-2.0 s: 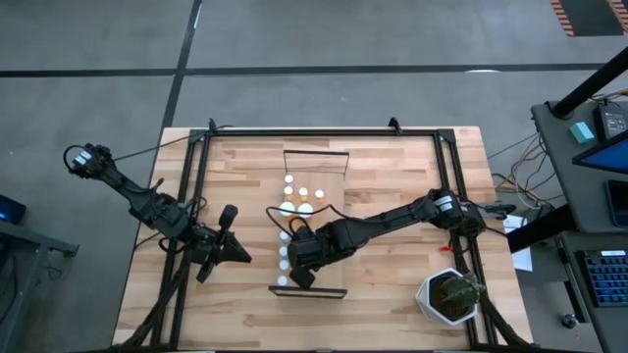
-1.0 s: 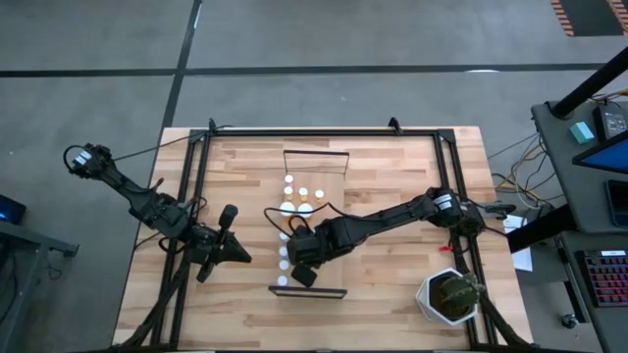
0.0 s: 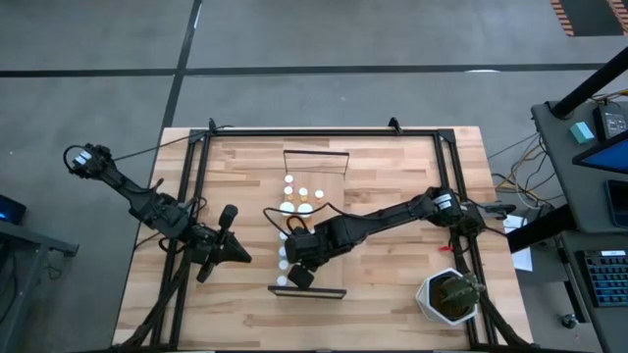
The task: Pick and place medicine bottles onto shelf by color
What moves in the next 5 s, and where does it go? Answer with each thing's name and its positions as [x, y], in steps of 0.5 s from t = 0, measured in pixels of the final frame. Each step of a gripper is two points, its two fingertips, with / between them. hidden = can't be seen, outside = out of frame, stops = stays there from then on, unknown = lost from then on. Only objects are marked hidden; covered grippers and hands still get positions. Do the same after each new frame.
robot's left gripper: [251, 261]/[251, 261] [251, 261]/[251, 261] [251, 261]/[251, 261] [251, 261]/[251, 261] [251, 261]/[251, 261] [251, 261]/[251, 261] [251, 261]/[251, 261] [250, 260]/[250, 260] [250, 248]/[250, 248] [244, 235]/[244, 235] [234, 222]/[234, 222]
robot's right gripper: [304, 262]/[304, 262] [305, 256]/[305, 256] [308, 246]/[308, 246] [307, 248]/[307, 248] [305, 262]/[305, 262] [302, 263]/[302, 263] [304, 253]/[304, 253] [302, 240]/[302, 240] [335, 218]/[335, 218] [358, 208]/[358, 208] [368, 204]/[368, 204]

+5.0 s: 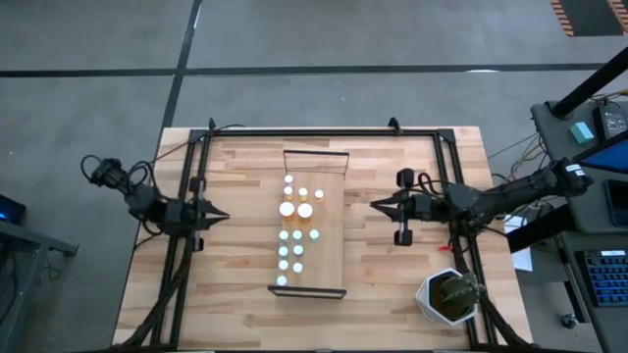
robot's right gripper: [368, 204]/[368, 204] [384, 202]/[384, 202] [392, 204]/[392, 204] [391, 206]/[391, 206] [391, 206]/[391, 206] [384, 214]/[384, 214] [378, 217]/[378, 217] [389, 214]/[389, 214] [393, 212]/[393, 212] [391, 218]/[391, 218] [391, 217]/[391, 217]

